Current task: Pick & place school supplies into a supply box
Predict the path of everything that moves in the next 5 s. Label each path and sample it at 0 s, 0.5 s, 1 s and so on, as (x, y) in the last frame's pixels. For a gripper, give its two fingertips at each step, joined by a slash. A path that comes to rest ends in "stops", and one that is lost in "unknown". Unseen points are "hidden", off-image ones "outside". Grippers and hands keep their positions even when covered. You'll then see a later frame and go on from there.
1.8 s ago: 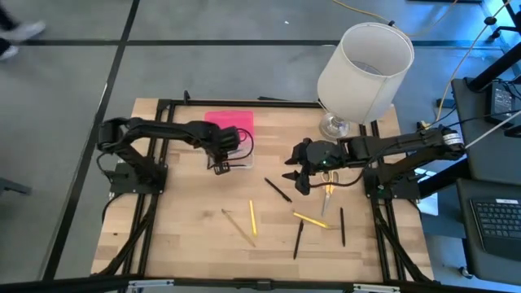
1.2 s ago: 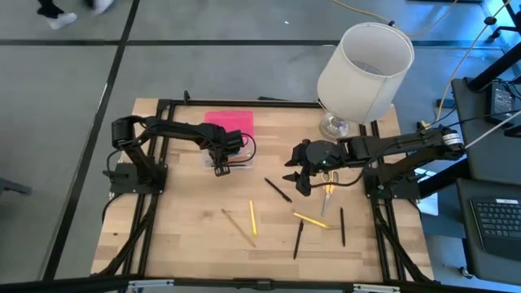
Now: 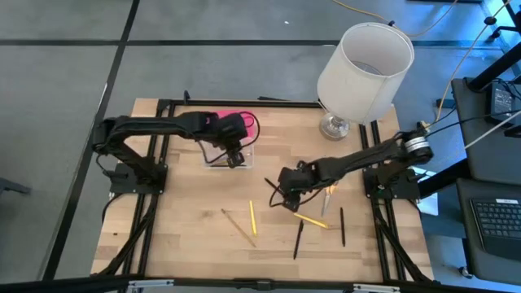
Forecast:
black pen: (278, 190) (278, 190) (278, 190) (278, 190) (278, 190) (278, 191) (277, 193) (276, 195) (276, 195) (274, 198) (272, 200)
robot's left gripper: (240, 146)/(242, 149) (249, 155)/(250, 159) (249, 155)/(250, 159) (249, 155)/(250, 159) (249, 155)/(250, 159) (249, 155)/(250, 159) (249, 155)/(250, 159) (249, 155)/(250, 159) (249, 155)/(250, 159) (238, 166)/(239, 169) (233, 177)/(234, 181)
robot's right gripper: (285, 196)/(290, 185) (287, 197)/(291, 189) (286, 198)/(290, 191) (285, 201)/(289, 193) (283, 201)/(287, 194) (284, 201)/(288, 195) (286, 201)/(287, 200) (286, 201)/(287, 199) (286, 201)/(287, 199) (285, 197)/(285, 196) (282, 194)/(282, 194)

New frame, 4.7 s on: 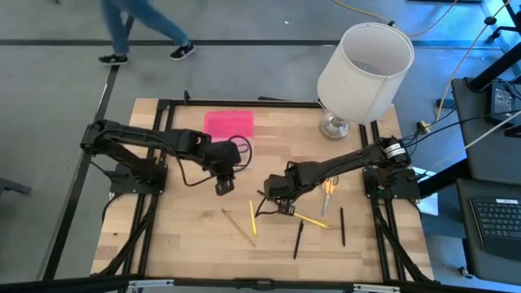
black pen: (273, 199) (272, 200) (272, 201) (272, 201) (272, 201) (272, 204) (277, 203) (280, 182) (280, 166) (265, 181) (265, 179)
robot's left gripper: (233, 175)/(234, 178) (233, 177)/(234, 180) (232, 181)/(233, 185) (232, 181)/(233, 185) (232, 181)/(233, 185) (232, 181)/(233, 185) (232, 187)/(233, 191) (256, 196)/(256, 200) (264, 182)/(264, 187) stops
robot's right gripper: (285, 192)/(285, 191) (284, 205)/(285, 200) (283, 214)/(284, 205) (283, 214)/(285, 205) (283, 216)/(286, 207) (286, 212)/(287, 210) (290, 211)/(290, 208) (296, 187)/(296, 184) (285, 183)/(285, 180) (272, 193)/(272, 189) (272, 193)/(271, 189)

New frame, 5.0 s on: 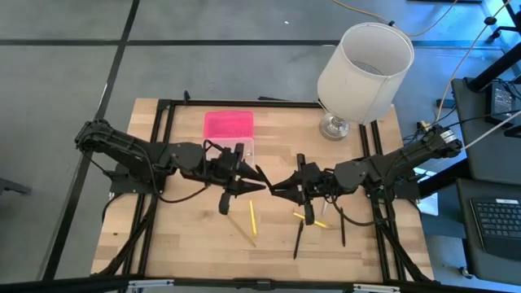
black pen: (265, 179) (265, 181) (266, 181) (252, 173) (218, 154) (214, 152) (216, 153) (222, 152) (226, 151) stops
robot's left gripper: (267, 181)/(266, 186) (267, 179)/(266, 184) (267, 181)/(266, 182) (263, 163)/(264, 164) (214, 143)/(215, 144) (217, 149)/(217, 150) (218, 153)/(219, 154) (228, 148)/(228, 149) (229, 149)/(229, 150) (229, 149)/(230, 152) (231, 145)/(233, 149)
robot's right gripper: (272, 193)/(271, 189) (272, 193)/(272, 189) (272, 195)/(272, 188) (286, 191)/(289, 179) (290, 187)/(294, 176) (290, 188)/(294, 176) (290, 187)/(293, 176) (289, 184)/(293, 173) (288, 184)/(292, 173) (296, 192)/(300, 181) (314, 204)/(318, 193)

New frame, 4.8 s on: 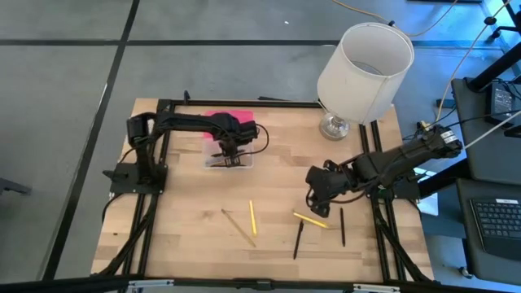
yellow pen: (313, 221) (313, 221) (313, 221) hidden hidden hidden hidden (293, 215) (280, 199) (267, 188) (259, 197)
robot's left gripper: (229, 147)/(230, 151) (247, 146)/(248, 150) (255, 161)/(256, 166) (254, 179)/(254, 184) (252, 186)/(253, 191) (253, 183)/(253, 188) (252, 186)/(253, 191) (251, 189)/(252, 194) (248, 170)/(247, 176) (261, 179)/(259, 187) (259, 191)/(255, 198)
robot's right gripper: (309, 199)/(313, 188) (319, 216)/(321, 204) (317, 228)/(319, 216) (314, 226)/(316, 215) (318, 228)/(320, 217) (319, 221)/(320, 218) (315, 223)/(315, 220) (300, 214)/(300, 211) (291, 177)/(292, 173) (266, 197)/(266, 192) (262, 200)/(261, 196)

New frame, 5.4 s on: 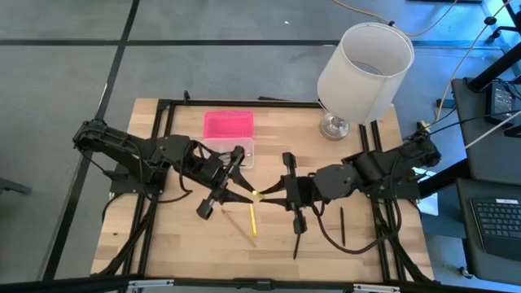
yellow pen: (259, 195) (258, 192) (258, 189) (241, 165) (229, 148) (230, 150) (232, 153) stops
robot's left gripper: (257, 193)/(253, 200) (259, 187)/(256, 195) (258, 190)/(257, 192) (260, 160)/(260, 162) (244, 142)/(244, 143) (237, 147)/(237, 148) (236, 148)/(237, 149) (236, 149)/(237, 152) (236, 149)/(237, 153) (235, 193)/(234, 197) (235, 213)/(234, 217)
robot's right gripper: (260, 199)/(259, 194) (259, 197)/(259, 192) (260, 195)/(259, 190) (288, 190)/(288, 177) (295, 185)/(298, 172) (306, 184)/(310, 171) (318, 192)/(323, 181) (321, 200)/(326, 189) (321, 201)/(325, 190) (301, 208)/(302, 196) (299, 209)/(300, 196)

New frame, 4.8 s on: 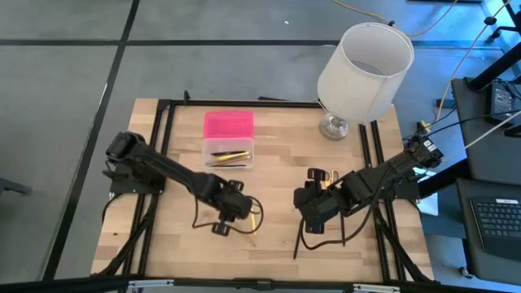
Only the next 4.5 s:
tan pencil: (239, 228) (239, 228) (239, 228) (239, 228) (239, 228) (239, 228) (234, 219) (229, 210) hidden hidden
yellow pen: (253, 220) (253, 220) (253, 220) (253, 220) (253, 220) (253, 220) (252, 213) (256, 206) stops
robot's left gripper: (238, 211)/(236, 215) (235, 213)/(234, 217) (236, 213)/(235, 221) (226, 209)/(223, 216) (223, 208)/(220, 213) (225, 208)/(223, 212) (223, 209)/(221, 213) (223, 211)/(223, 212) (222, 206)/(222, 206) (213, 166)/(213, 166)

